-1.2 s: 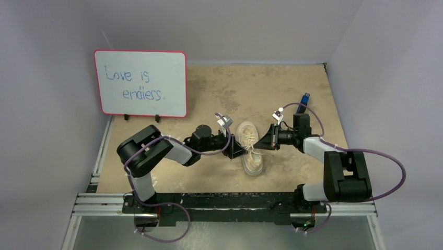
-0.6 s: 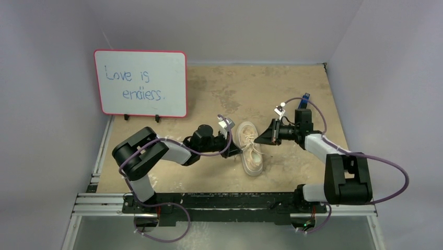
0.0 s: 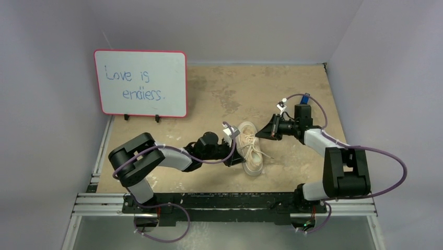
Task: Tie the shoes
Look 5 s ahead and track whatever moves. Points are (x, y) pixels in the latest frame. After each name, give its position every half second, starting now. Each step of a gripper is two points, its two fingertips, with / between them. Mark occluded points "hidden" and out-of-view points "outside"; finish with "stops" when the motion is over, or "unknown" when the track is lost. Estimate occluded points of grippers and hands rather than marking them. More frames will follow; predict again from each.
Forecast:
robot's left gripper: (245, 160)/(246, 160) (241, 162)/(241, 162) (236, 169)/(236, 169) (239, 166)/(239, 166) (240, 166)/(240, 167) (242, 165)/(242, 166) (243, 167)/(243, 167) (240, 167)/(241, 168) (238, 167)/(238, 167) (228, 159)/(237, 166) (192, 74)/(208, 78)
robot's right gripper: (256, 134)/(256, 134) (259, 130)/(259, 130) (265, 122)/(265, 122) (252, 129)/(259, 131) (252, 145)/(260, 148) (251, 147)/(258, 150) (252, 144)/(255, 146) (255, 142)/(255, 142) (259, 140)/(259, 140) (261, 129)/(271, 134) (304, 92)/(330, 90)

